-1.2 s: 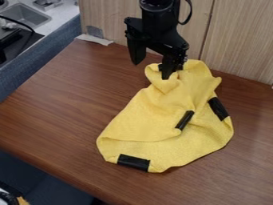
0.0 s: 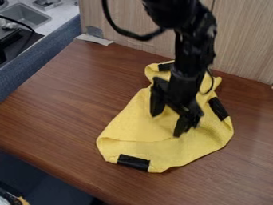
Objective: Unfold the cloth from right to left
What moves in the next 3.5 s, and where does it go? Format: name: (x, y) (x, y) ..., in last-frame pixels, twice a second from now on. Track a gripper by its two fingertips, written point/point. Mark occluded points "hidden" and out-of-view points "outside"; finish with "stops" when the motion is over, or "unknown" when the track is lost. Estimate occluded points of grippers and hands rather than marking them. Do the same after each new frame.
yellow cloth with black tape: (170, 121) (169, 120) (164, 114) (160, 109) (157, 105) (150, 103) (141, 104) (134, 105)
black robot gripper: (154, 116)/(177, 137) (160, 120)/(173, 133) (158, 120)/(165, 125) (151, 104)/(156, 107) (129, 79)/(134, 82) (98, 76)/(104, 78) (73, 89)/(82, 91) (54, 99)/(64, 101)

